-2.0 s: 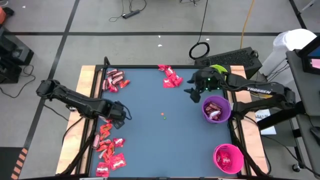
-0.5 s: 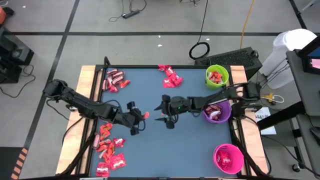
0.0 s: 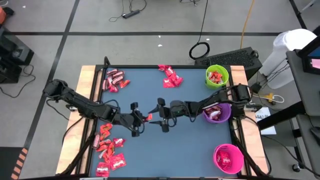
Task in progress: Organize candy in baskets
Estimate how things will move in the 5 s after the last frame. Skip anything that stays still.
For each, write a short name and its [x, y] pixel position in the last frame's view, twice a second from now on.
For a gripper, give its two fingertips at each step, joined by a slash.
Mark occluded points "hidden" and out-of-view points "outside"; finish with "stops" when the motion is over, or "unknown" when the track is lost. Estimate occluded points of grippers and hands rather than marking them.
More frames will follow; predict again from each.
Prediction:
small red-orange wrapped candy: [149, 118] [149, 118] [157, 109] [181, 92] hidden hidden hidden hidden hidden hidden hidden
robot's left gripper: [148, 119]/[148, 120] [148, 119]/[149, 120] [147, 116]/[147, 123] [147, 114]/[148, 121] [147, 114]/[148, 120] [147, 114]/[148, 120] [146, 114]/[147, 120] [130, 125]/[130, 131] [109, 124]/[111, 130] [105, 125]/[107, 130] [109, 127]/[109, 128]
robot's right gripper: [149, 122]/[148, 113] [148, 118]/[148, 116] [154, 112]/[154, 110] [181, 93]/[182, 91] [206, 81]/[207, 79] [216, 77]/[218, 76] [215, 75]/[221, 72] [193, 78]/[199, 73] [190, 82]/[195, 76] [191, 82]/[195, 76] [188, 87]/[192, 80]

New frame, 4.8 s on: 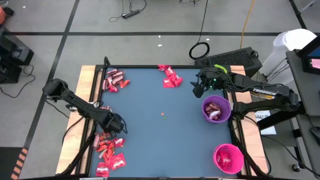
robot's left gripper: [108, 127]/[108, 129] [119, 123]/[119, 124] [143, 117]/[144, 118] [151, 112]/[151, 112] [153, 111]/[153, 112] [153, 113]/[153, 115] [149, 112]/[150, 118] [149, 112]/[150, 118] [150, 112]/[150, 118] [149, 112]/[150, 118] [134, 112]/[135, 118]
robot's right gripper: [191, 82]/[195, 76] [178, 97]/[180, 89] [164, 111]/[165, 103] [156, 115]/[156, 107] [153, 114]/[153, 107] [153, 111]/[153, 110] [164, 104]/[164, 103] [197, 76]/[198, 75] [216, 69]/[217, 68] [211, 72]/[216, 68] [186, 84]/[189, 78]

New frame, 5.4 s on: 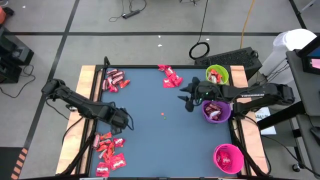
small red-orange wrapped candy: [106, 136] hidden hidden hidden [142, 123] [151, 119] [155, 118] [155, 120] [158, 117] [177, 96] hidden
robot's left gripper: [117, 117]/[118, 123] [106, 119]/[106, 125] [107, 119]/[107, 123] [114, 121]/[114, 122] [138, 126]/[138, 126] [153, 122]/[153, 123] [155, 119]/[155, 120] [154, 119]/[154, 123] [145, 116]/[144, 120] [149, 116]/[149, 121] [149, 114]/[149, 119]
robot's right gripper: [178, 96]/[179, 91] [174, 100]/[175, 94] [174, 100]/[175, 94] [170, 105]/[171, 99] [161, 118]/[161, 110] [157, 125]/[157, 113] [153, 122]/[153, 115] [153, 120]/[153, 118] [156, 117]/[156, 114] [175, 97]/[176, 94] [203, 77]/[205, 75]

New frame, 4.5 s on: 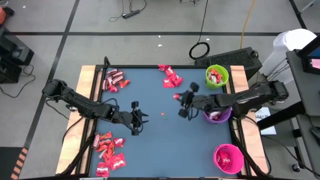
small red-orange wrapped candy: [177, 96] hidden hidden hidden hidden [215, 78] stops
small red-orange wrapped candy: [125, 84] [125, 84] [125, 84] [125, 84] [125, 84] [125, 84] hidden hidden [136, 87] [146, 100] [154, 110]
robot's left gripper: [149, 116]/[149, 121] [149, 114]/[149, 119] [148, 114]/[149, 118] [149, 113]/[149, 118] [139, 102]/[140, 107] [130, 86]/[134, 90] [123, 82]/[127, 86] [125, 84]/[128, 88] [131, 86]/[131, 87] [148, 104]/[148, 104] [154, 111]/[154, 112]
robot's right gripper: [175, 97]/[176, 94] [203, 77]/[205, 75] [214, 73]/[216, 72] [210, 77]/[216, 72] [184, 86]/[188, 80] [179, 99]/[182, 93] [179, 100]/[181, 94] [179, 100]/[181, 94] [176, 103]/[178, 96] [167, 111]/[168, 104] [160, 113]/[160, 106]

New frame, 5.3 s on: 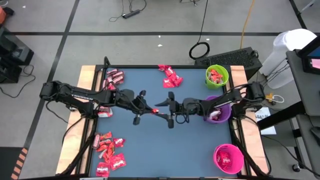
small red-orange wrapped candy: [154, 111] [154, 110] [161, 105] [178, 91] [194, 76] hidden hidden hidden [210, 74] stops
robot's left gripper: [155, 112]/[155, 112] [155, 111]/[154, 112] [150, 109]/[149, 115] [149, 110]/[148, 115] [150, 110]/[150, 116] [151, 110]/[150, 115] [151, 110]/[150, 115] [151, 110]/[151, 115] [139, 93]/[141, 98] [121, 86]/[125, 89] [119, 84]/[123, 87]
robot's right gripper: [155, 114]/[155, 106] [154, 110]/[154, 109] [156, 110]/[156, 109] [174, 92]/[175, 91] [204, 72]/[205, 72] [212, 70]/[212, 69] [208, 73]/[213, 70] [190, 79]/[193, 74] [179, 100]/[181, 95] [176, 104]/[177, 98] [176, 104]/[176, 98]

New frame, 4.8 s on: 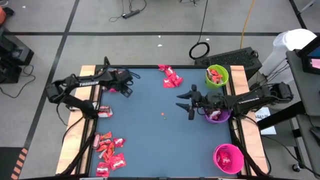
small red-orange wrapped candy: hidden hidden hidden hidden hidden hidden hidden hidden hidden [151, 100] [158, 110]
robot's left gripper: [120, 86]/[124, 89] [112, 77]/[116, 80] [119, 81]/[123, 84] [119, 80]/[122, 83] [116, 77]/[120, 80] [116, 76]/[119, 79] [118, 78]/[120, 79] [123, 80]/[123, 81] [137, 88]/[137, 88] [151, 102]/[151, 102] [156, 111]/[156, 111]
robot's right gripper: [176, 103]/[176, 97] [176, 104]/[176, 98] [176, 104]/[176, 98] [176, 104]/[176, 98] [176, 104]/[176, 98] [176, 104]/[176, 98] [176, 105]/[176, 99] [176, 105]/[176, 99] [176, 108]/[176, 102] [174, 112]/[174, 102] [163, 114]/[164, 103]

